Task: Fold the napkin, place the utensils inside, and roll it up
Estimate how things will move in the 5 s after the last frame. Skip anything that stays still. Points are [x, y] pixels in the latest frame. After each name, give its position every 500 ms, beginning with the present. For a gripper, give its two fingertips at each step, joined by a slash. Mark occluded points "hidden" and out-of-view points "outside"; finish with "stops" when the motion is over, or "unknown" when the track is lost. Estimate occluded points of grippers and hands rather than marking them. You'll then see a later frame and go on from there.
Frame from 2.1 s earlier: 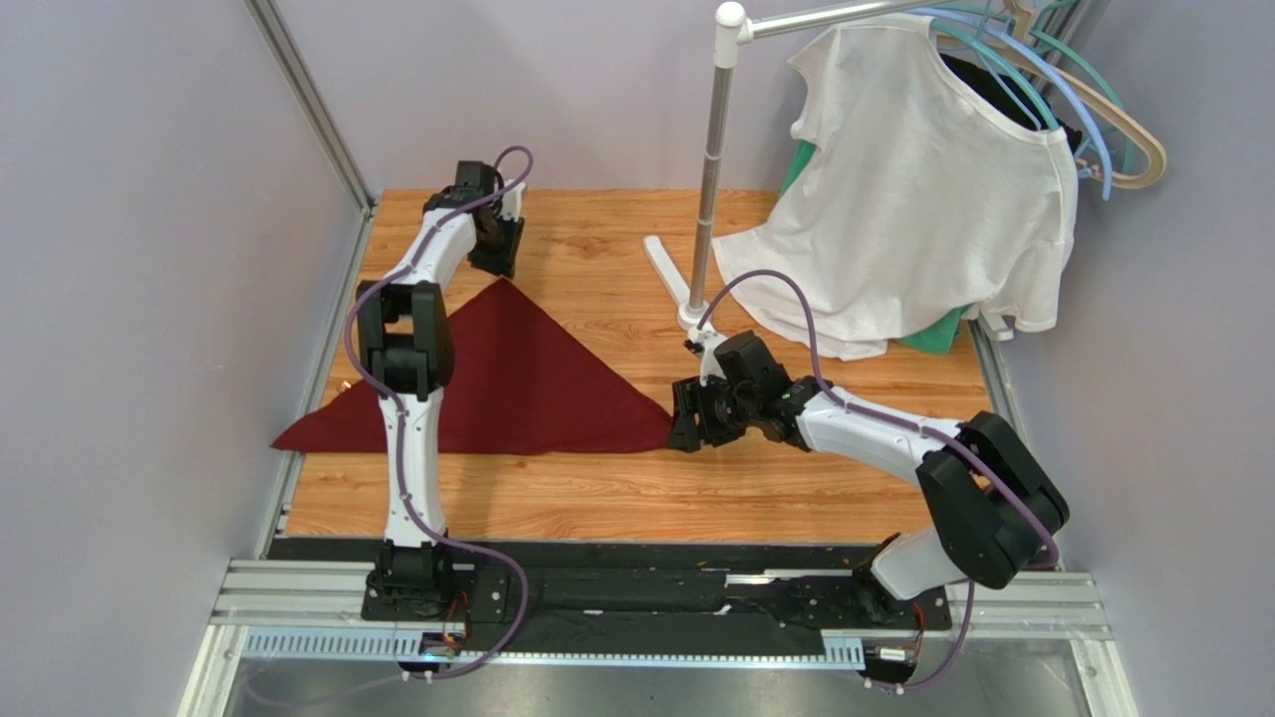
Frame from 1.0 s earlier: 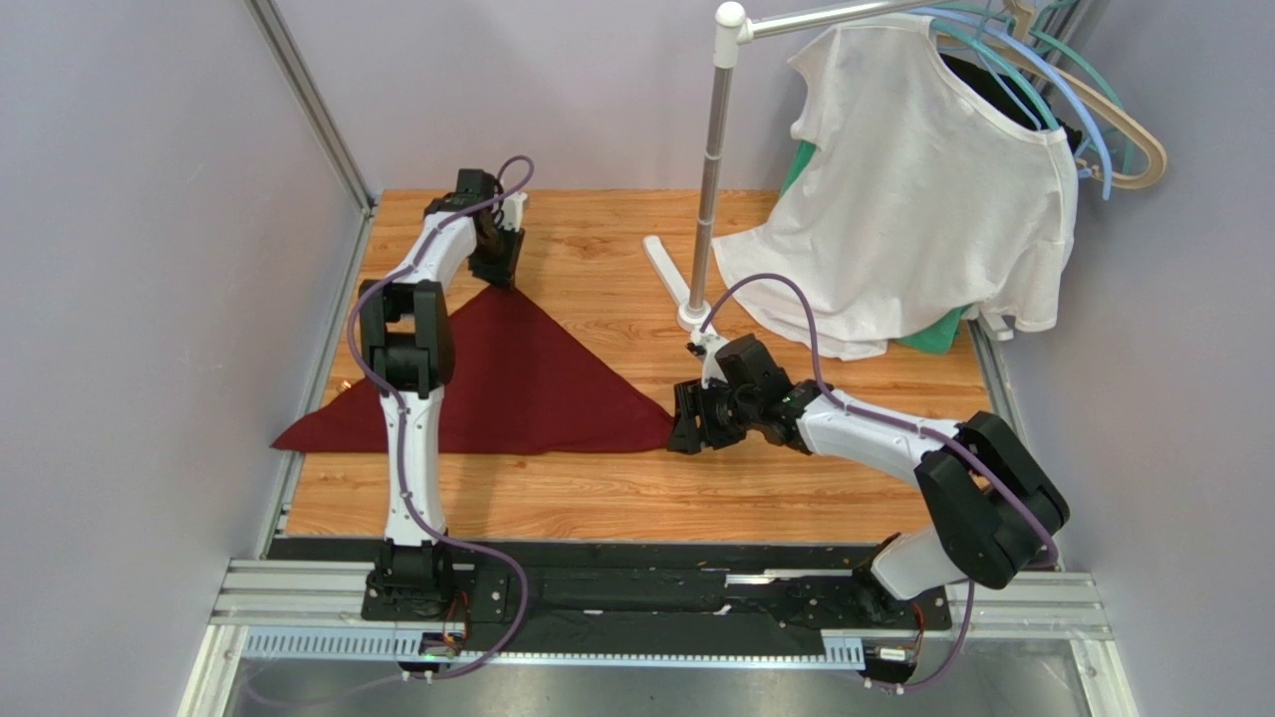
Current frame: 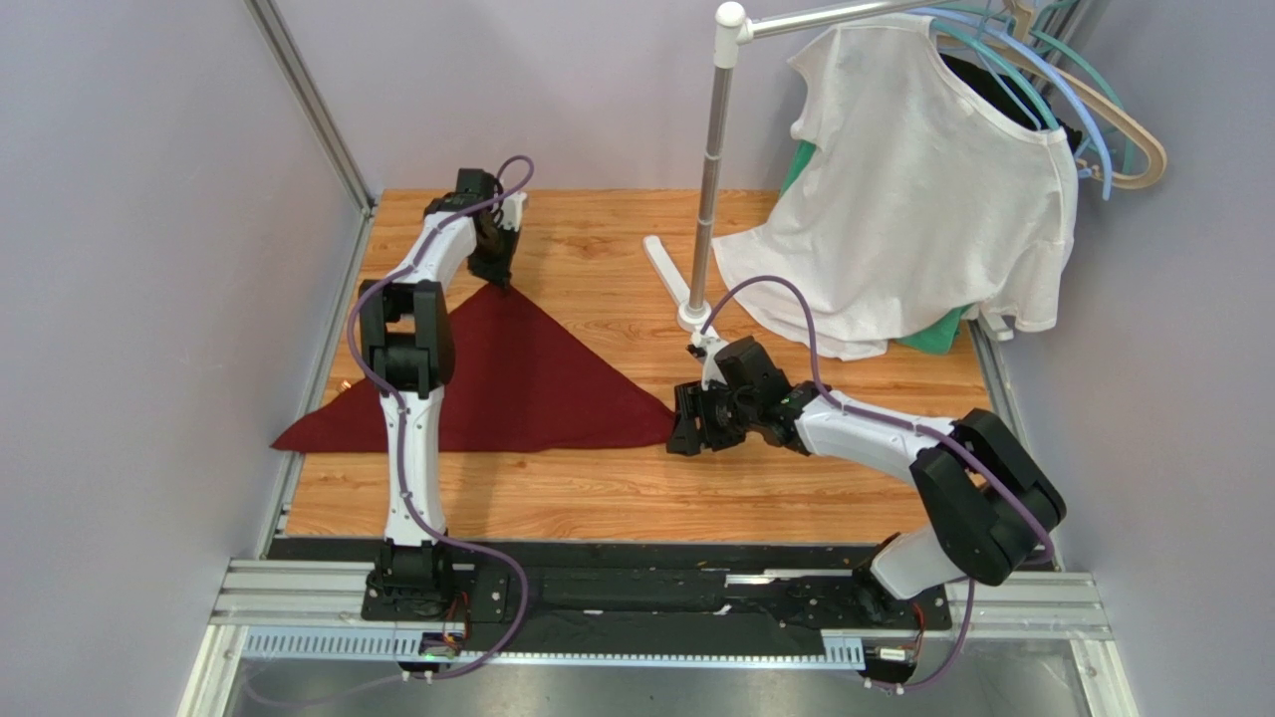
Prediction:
robot's left gripper: [505, 285]/[505, 285] [499, 283]/[499, 283] [493, 277]/[493, 277] [495, 271]/[495, 271] [498, 276]/[498, 276] [498, 277]/[498, 277] [498, 278]/[498, 278] [497, 277]/[499, 278] [472, 262]/[514, 270] [445, 224]/[498, 226] [441, 295]/[495, 289]
robot's right gripper: [669, 447]/[694, 440] [673, 443]/[699, 434] [670, 436]/[696, 425] [675, 431]/[700, 418] [665, 413]/[688, 400] [674, 420]/[683, 416] [680, 427]/[685, 425] [680, 433]/[706, 424] [690, 422]/[718, 416] [682, 424]/[704, 421] [698, 421]/[705, 420]

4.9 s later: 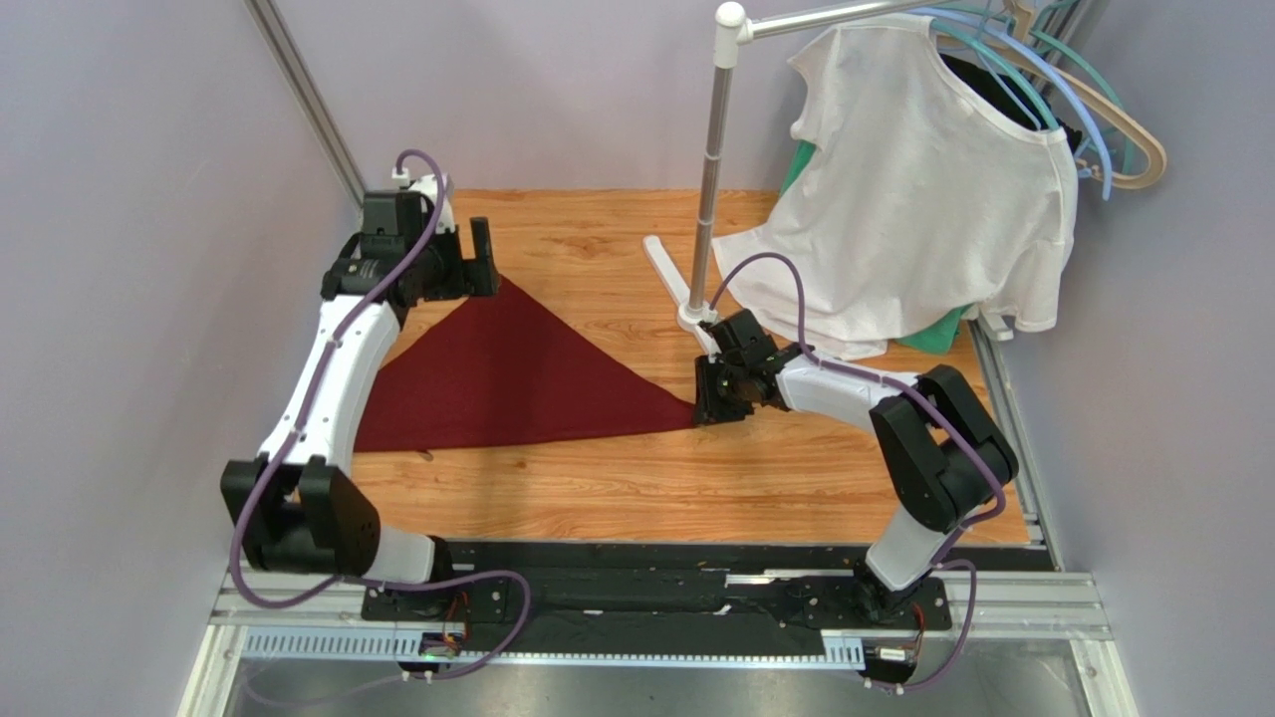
dark red napkin: [496, 382] [522, 392] [577, 413] [582, 414] [582, 414] [582, 414] [585, 414] [601, 415] [612, 416] stops
robot's left gripper: [444, 284]/[497, 279] [447, 382]/[498, 368] [430, 435]/[475, 405] [386, 478]/[419, 432] [395, 504]/[421, 457] [398, 492]/[423, 446] [408, 478]/[435, 437] [410, 455]/[440, 417] [346, 417]/[367, 384] [356, 427]/[372, 406] [369, 417]/[370, 415]
robot's right gripper: [696, 420]/[704, 420] [723, 439]/[727, 439] [770, 478]/[777, 478] [760, 460]/[794, 463] [755, 451]/[778, 453] [756, 459]/[773, 459] [767, 458]/[767, 458] [803, 462]/[804, 462] [793, 441]/[821, 449] [786, 419]/[814, 427] [784, 418]/[812, 426]

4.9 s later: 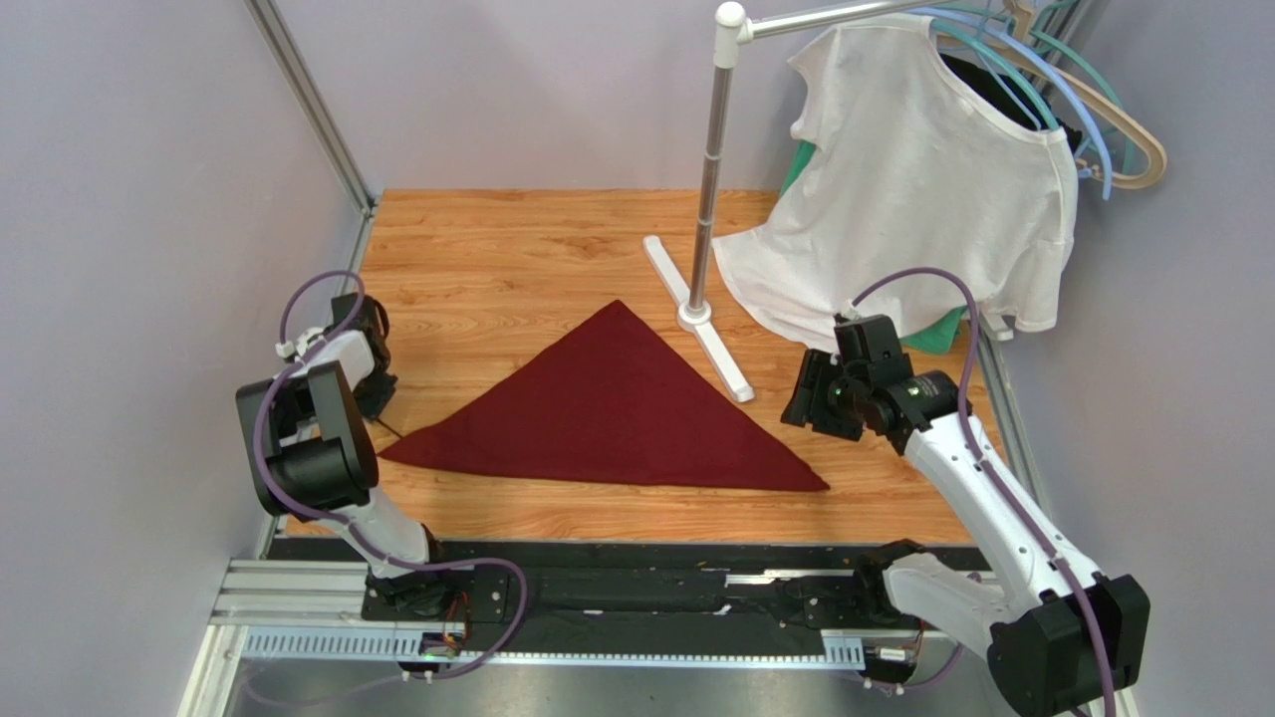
gold fork: [365, 404] [366, 404] [367, 404] [367, 404] [369, 396] [392, 312] [491, 316] [583, 393] [614, 438] [617, 448] [613, 460]
robot's left gripper: [367, 420]/[371, 415] [366, 415]/[374, 404] [367, 416]/[374, 405] [367, 411]/[368, 409] [363, 398]/[363, 398] [358, 322]/[358, 322] [505, 268]/[505, 268] [610, 393]/[610, 393] [636, 436]/[636, 436] [633, 443]/[633, 443] [632, 463]/[632, 463]

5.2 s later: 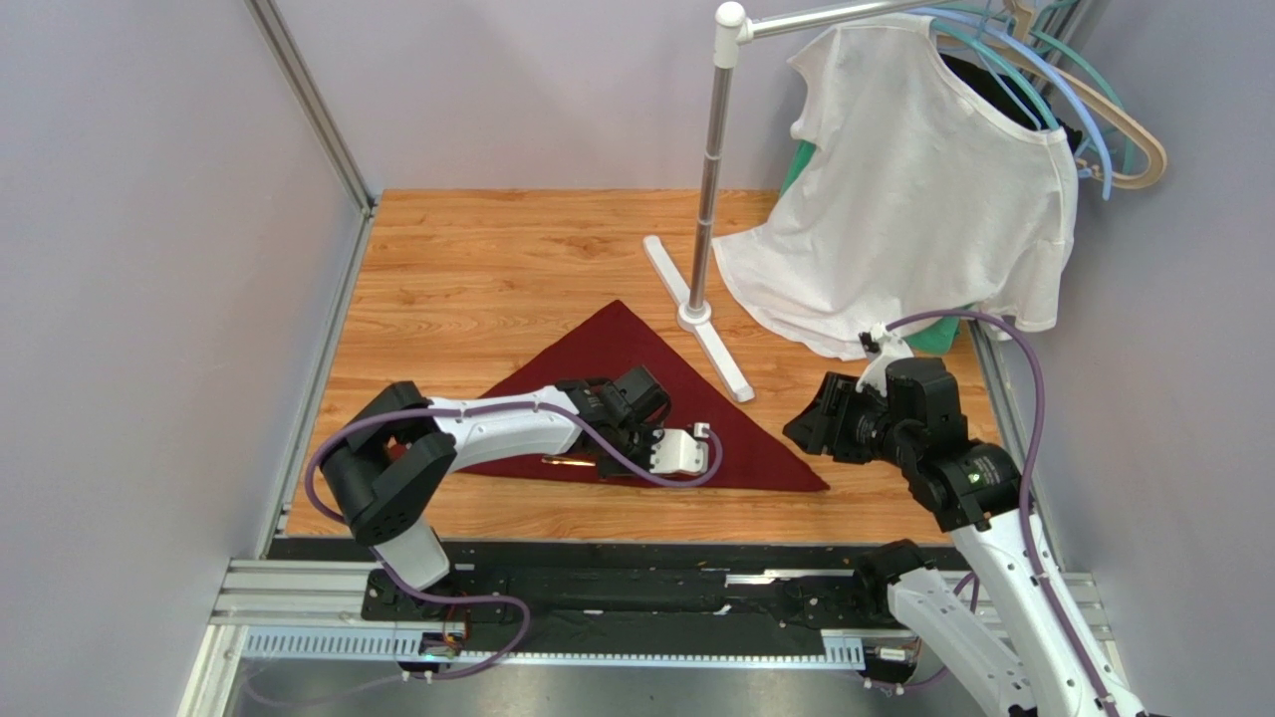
robot's left gripper: [630, 470]/[630, 470] [632, 469]/[632, 469] [636, 436]/[634, 468] [583, 324]/[618, 369] [480, 361]/[534, 363] [474, 409]/[521, 390] [481, 401]/[528, 384] [484, 404]/[531, 386] [482, 413]/[529, 395] stops
robot's right gripper: [787, 430]/[812, 433] [786, 434]/[812, 437] [786, 436]/[812, 439] [787, 431]/[813, 438] [797, 445]/[822, 459] [802, 462]/[824, 480] [815, 473]/[836, 492] stops

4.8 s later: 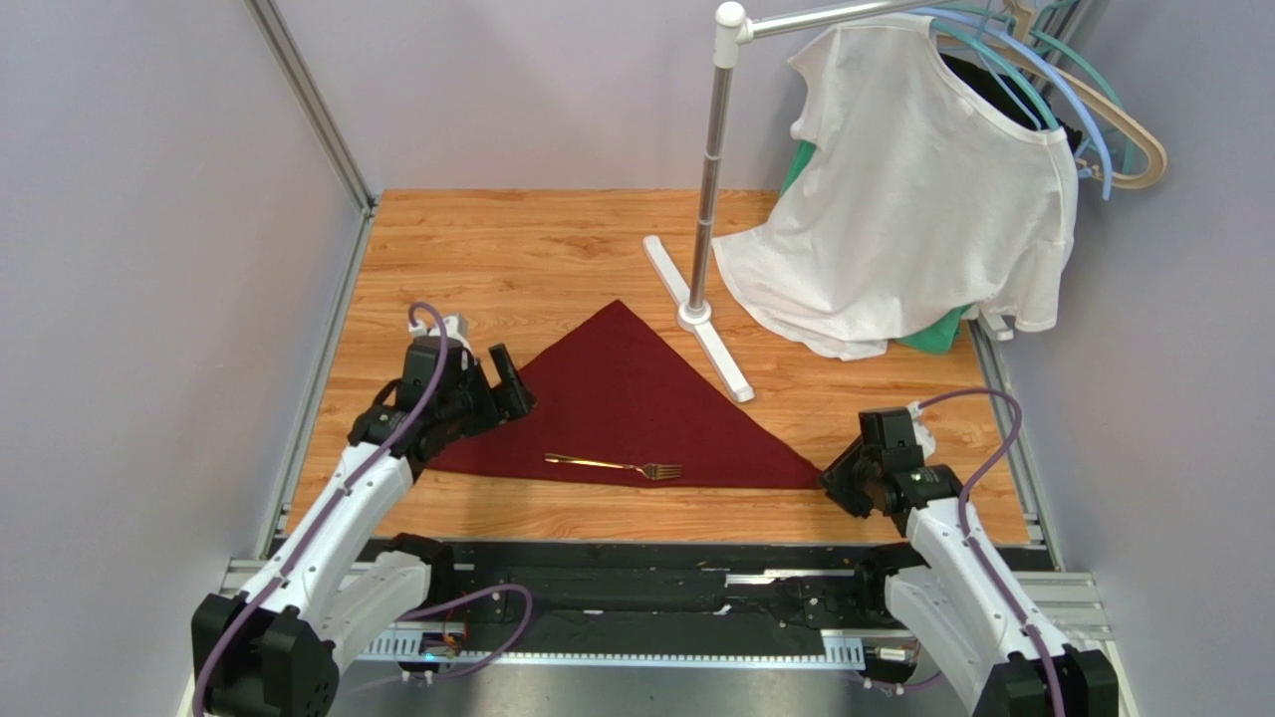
dark red napkin: [612, 416] [612, 416] [612, 416] [611, 416] [606, 415] [600, 414] [591, 412] stops
robot's left gripper: [485, 417]/[531, 399] [485, 417]/[532, 399] [485, 417]/[532, 400] [486, 417]/[532, 400] [488, 423]/[534, 407] [477, 407]/[527, 396] [460, 407]/[513, 398] stops
robot's right gripper: [819, 481]/[829, 492] [822, 479]/[828, 485] [827, 477]/[827, 477] [811, 456]/[811, 456] [753, 440]/[753, 440] [688, 430]/[688, 430] [628, 427]/[628, 427] [603, 425]/[603, 425] [584, 429]/[584, 429] [570, 441]/[570, 441] [562, 453]/[562, 453]

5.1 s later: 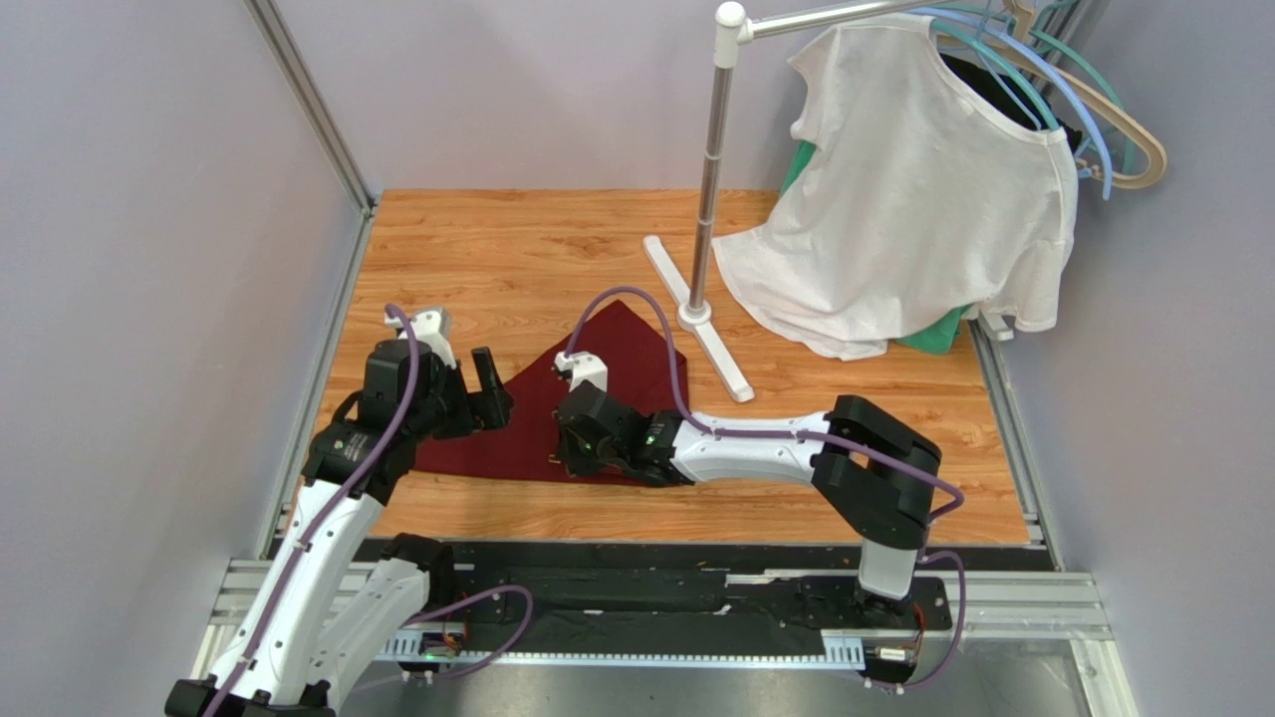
robot's left gripper: [456, 408]/[510, 400] [457, 408]/[510, 400] [447, 409]/[501, 398] [407, 454]/[448, 415] [385, 491]/[406, 447] [381, 481]/[395, 445] [381, 487]/[390, 458] [384, 491]/[392, 465] [381, 490]/[390, 463] [385, 479]/[385, 479] [377, 475]/[380, 468]
robot's right gripper: [559, 453]/[559, 453] [547, 463]/[554, 460] [550, 459]/[576, 451] [688, 362]/[712, 365] [788, 349]/[808, 357] [788, 365]/[808, 373] stops

